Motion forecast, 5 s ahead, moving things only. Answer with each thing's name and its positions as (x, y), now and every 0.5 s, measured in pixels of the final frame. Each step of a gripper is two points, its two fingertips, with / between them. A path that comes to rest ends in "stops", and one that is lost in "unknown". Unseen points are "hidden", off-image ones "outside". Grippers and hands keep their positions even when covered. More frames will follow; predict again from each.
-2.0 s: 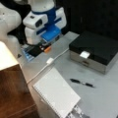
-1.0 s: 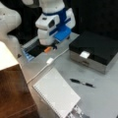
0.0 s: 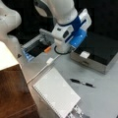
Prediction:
gripper: (74, 50)/(84, 38) (82, 54)/(91, 41) (84, 56)/(92, 43) (84, 60)/(91, 46) (84, 60)/(90, 47) (85, 60)/(90, 47) (85, 61)/(90, 48) (86, 60)/(90, 47) (86, 60)/(90, 47) (87, 56)/(89, 50) (88, 53)/(88, 52)

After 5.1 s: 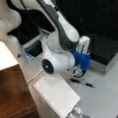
black jewelry box lid: (96, 45) (97, 43) (97, 40) (99, 34) (100, 30) (102, 28) (103, 26) (104, 25) (104, 25) (105, 24) (106, 24)
gripper: (88, 53)/(88, 52) (88, 51)/(88, 50) (89, 44)/(89, 43) (92, 32)/(92, 30) (93, 23)/(93, 22) (97, 18)/(97, 17) (99, 15)/(99, 13) (100, 13)/(100, 11) (102, 11)/(102, 10) (106, 11)/(106, 9) (108, 10)/(108, 8)

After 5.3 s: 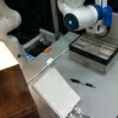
black jewelry box lid: (106, 23) (106, 23) (107, 23) (108, 22) stops
gripper: (108, 10)/(108, 8) (112, 10)/(113, 3) (114, 14)/outside (116, 14)/outside (116, 13)/outside (107, 11)/outside (95, 19)/(103, 3) (84, 27)/(92, 12) (73, 30)/(82, 17) (61, 33)/(71, 23) (56, 34)/(66, 25)

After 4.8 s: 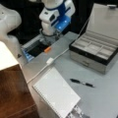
gripper: (58, 34)/(68, 25) (52, 35)/(61, 27) (45, 39)/(53, 31) (44, 41)/(53, 33) (45, 42)/(51, 37) (50, 42)/(50, 41) (51, 45)/(51, 45) (50, 48)/(50, 48) (50, 50)/(50, 50) (51, 52)/(51, 52) (52, 54)/(52, 54)

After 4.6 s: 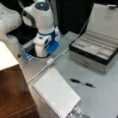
gripper: (51, 53)/(51, 53) (52, 55)/(52, 55) (54, 55)/(54, 55) (54, 55)/(54, 55) (54, 55)/(54, 55) (53, 56)/(53, 56) (53, 58)/(53, 57) (53, 59)/(53, 58) (54, 59)/(54, 59) (55, 60)/(55, 60) (55, 57)/(55, 57)

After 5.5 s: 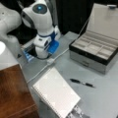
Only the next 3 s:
gripper: (51, 52)/(51, 52) (50, 49)/(50, 49) (46, 52)/(52, 46) (44, 48)/(53, 40) (45, 45)/(55, 36) (46, 44)/(57, 36) (51, 49)/(64, 40)

